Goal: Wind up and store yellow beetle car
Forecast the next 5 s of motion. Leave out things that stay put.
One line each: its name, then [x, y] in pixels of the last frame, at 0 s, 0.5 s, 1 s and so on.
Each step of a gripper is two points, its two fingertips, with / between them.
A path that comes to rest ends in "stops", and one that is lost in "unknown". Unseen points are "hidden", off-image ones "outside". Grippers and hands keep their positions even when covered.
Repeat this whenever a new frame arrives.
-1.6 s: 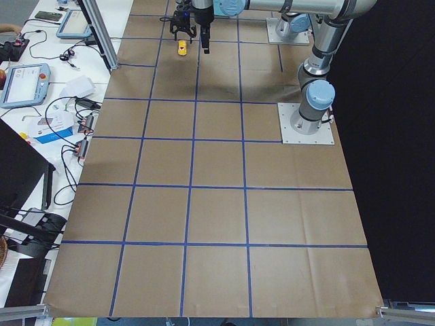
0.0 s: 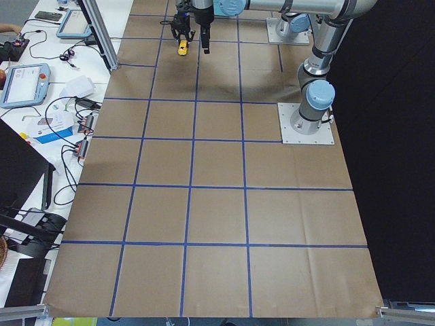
robot's right gripper: [188, 47]/[181, 46] [184, 33]/[177, 30] [185, 6]/[180, 2] outside outside outside outside outside outside outside outside

